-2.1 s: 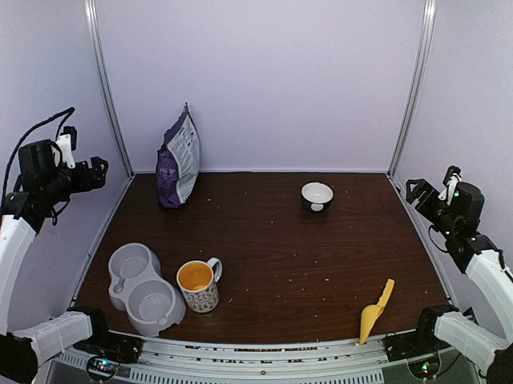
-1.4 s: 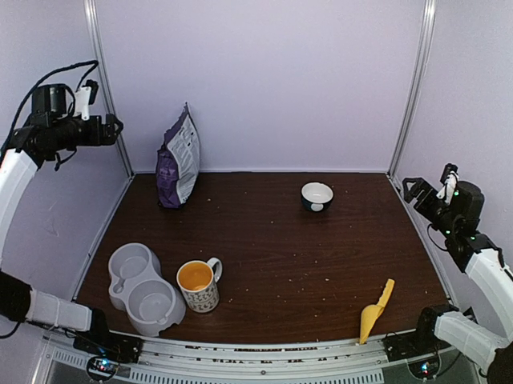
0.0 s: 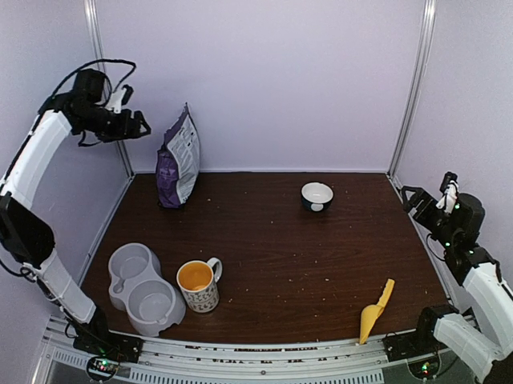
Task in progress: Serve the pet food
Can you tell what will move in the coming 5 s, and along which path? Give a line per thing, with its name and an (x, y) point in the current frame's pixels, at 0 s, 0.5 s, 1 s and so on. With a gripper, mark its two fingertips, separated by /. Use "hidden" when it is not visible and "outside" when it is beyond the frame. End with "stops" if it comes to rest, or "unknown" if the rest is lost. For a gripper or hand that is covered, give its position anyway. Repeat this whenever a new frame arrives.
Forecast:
purple and white pet food bag: (178, 161) (178, 161) (178, 161) (180, 162) (183, 163) (189, 166) (193, 167) stops
robot's left gripper: (128, 135)/(150, 132) (124, 150)/(142, 152) (141, 160)/(153, 168) (162, 161)/(170, 167) (174, 165)/(174, 165) (185, 168)/(185, 168) (191, 168)/(191, 168) (195, 169)/(195, 169) (171, 166)/(179, 171) (140, 120)/(157, 123) (143, 118)/(169, 116)
robot's right gripper: (403, 188)/(421, 203) (403, 191)/(421, 205) (405, 193)/(424, 208) (407, 194)/(427, 209) (401, 192)/(420, 206) (347, 182)/(371, 188) (253, 155)/(281, 153) (221, 172)/(245, 165) (223, 181)/(247, 174) (236, 168)/(264, 163) (268, 164)/(298, 160)

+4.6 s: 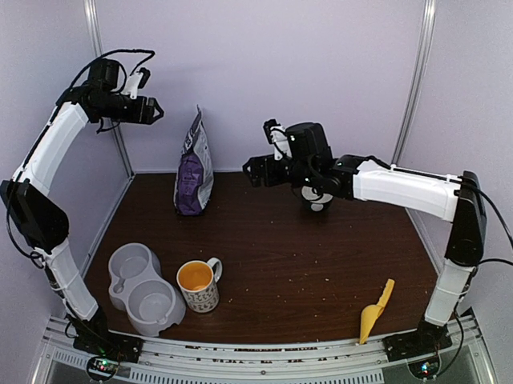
purple and white pet food bag: (194, 167) (194, 167) (194, 167) (194, 167) (196, 168) (198, 169) (236, 183) (265, 200) (268, 216) (270, 223) (269, 223)
robot's left gripper: (144, 114)/(163, 115) (156, 119)/(183, 116) (184, 131)/(208, 127) (194, 132)/(212, 128) (205, 144)/(216, 141) (210, 142)/(210, 142) (247, 161)/(247, 161) (252, 179)/(252, 179) (265, 202)/(266, 203) (236, 172)/(264, 184) (113, 204)/(141, 195)
robot's right gripper: (245, 168)/(274, 162) (273, 166)/(302, 163) (319, 160)/(347, 161) (343, 159)/(371, 161) (357, 157)/(383, 161) (358, 159)/(385, 163) (342, 170)/(371, 173) (325, 172)/(355, 174) (298, 191)/(326, 195) (285, 189)/(311, 194) (285, 188)/(310, 194)

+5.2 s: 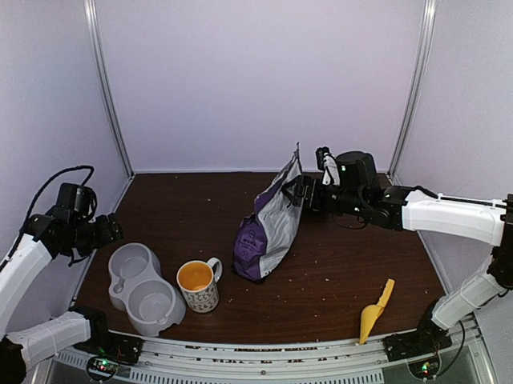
purple and white pet food bag: (269, 223) (269, 223) (269, 223) (269, 223) (269, 223) (270, 223) (271, 223) (271, 223) (272, 224) (273, 226) (276, 232)
gray double pet bowl: (144, 289) (145, 288) (142, 278) (149, 243) (167, 224) (175, 226) stops
robot's left gripper: (96, 242)/(122, 229) (111, 274)/(123, 266) (111, 264)/(117, 261) (125, 220)/(130, 219) (154, 200)/(157, 200) (151, 201)/(169, 200) (101, 166)/(128, 160) (92, 149)/(120, 142) (132, 139)/(158, 146) (130, 145)/(157, 153) (129, 143)/(156, 153)
robot's right gripper: (284, 188)/(310, 194) (285, 187)/(310, 194) (284, 187)/(310, 193) (284, 187)/(310, 193) (284, 190)/(310, 196) (286, 192)/(313, 198) (296, 180)/(323, 187) (300, 168)/(326, 178) (281, 159)/(307, 168) (294, 173)/(294, 173) (291, 175)/(291, 175)

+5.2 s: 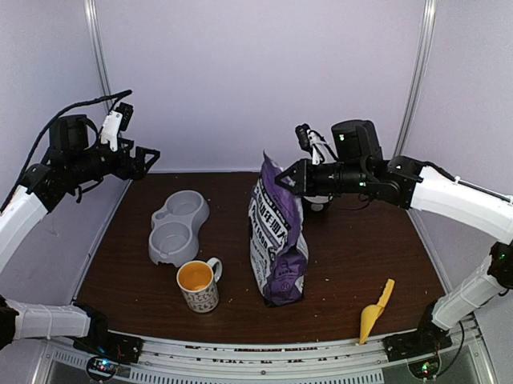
purple and white pet food bag: (277, 236) (257, 246) (257, 245) (261, 244) (261, 244) (261, 244) (262, 244) (263, 243) (263, 244) (261, 246) (260, 247)
robot's left gripper: (134, 144)/(159, 155) (154, 144)/(175, 162) (210, 171)/(231, 190) (215, 169)/(238, 185) (213, 168)/(237, 181) (216, 171)/(240, 183) (216, 172)/(241, 184) (216, 172)/(241, 184) (217, 173)/(241, 184) (232, 180)/(248, 182) (246, 190)/(258, 189)
robot's right gripper: (276, 180)/(276, 180) (250, 190)/(250, 190) (247, 184)/(256, 187) (261, 177)/(289, 179) (284, 164)/(313, 166) (281, 183)/(298, 181) (280, 192)/(289, 191) (282, 190)/(286, 190) (273, 193)/(273, 193) (258, 199)/(258, 199) (259, 202)/(259, 202)

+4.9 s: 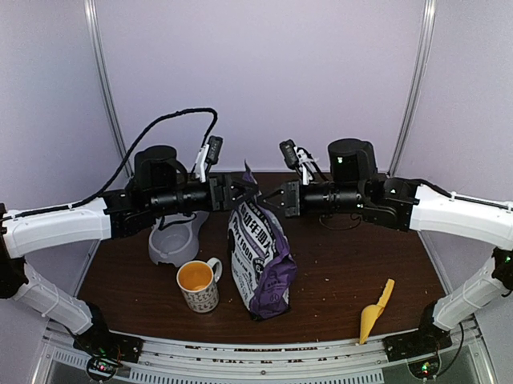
purple and white pet food bag: (260, 247) (261, 246) (261, 246) (261, 246) (261, 246) (261, 246) (262, 246) (264, 247) (267, 247) stops
robot's left gripper: (245, 189)/(257, 188) (247, 191)/(257, 190) (247, 191)/(256, 190) (246, 192)/(258, 191) (251, 192)/(263, 191) (255, 192)/(267, 191) (255, 196)/(267, 195) (258, 196)/(267, 196) (270, 197)/(271, 197) stops
robot's right gripper: (258, 202)/(258, 202) (263, 201)/(263, 201) (267, 199)/(267, 199) (268, 199)/(268, 199) (267, 199)/(267, 199) (267, 199)/(267, 199) (269, 200)/(269, 200) (269, 201)/(269, 201) (271, 205)/(271, 205) (282, 206)/(282, 206) (299, 211)/(299, 211)

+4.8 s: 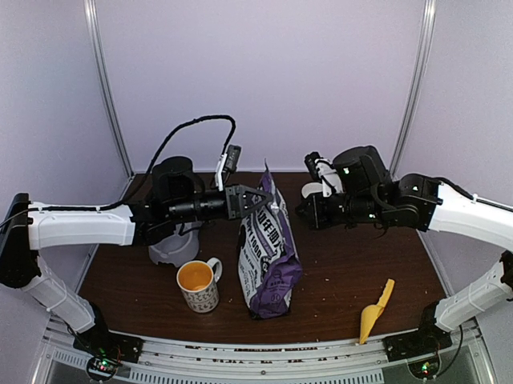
robot's right gripper: (297, 211)/(297, 211) (287, 191)/(301, 191) (276, 183)/(283, 183) (278, 186)/(280, 187) (275, 186)/(277, 186) (275, 187)/(275, 187) (296, 206)/(296, 206) (294, 200)/(307, 199) (273, 203)/(283, 203) (270, 201)/(277, 201) (266, 203)/(273, 202)

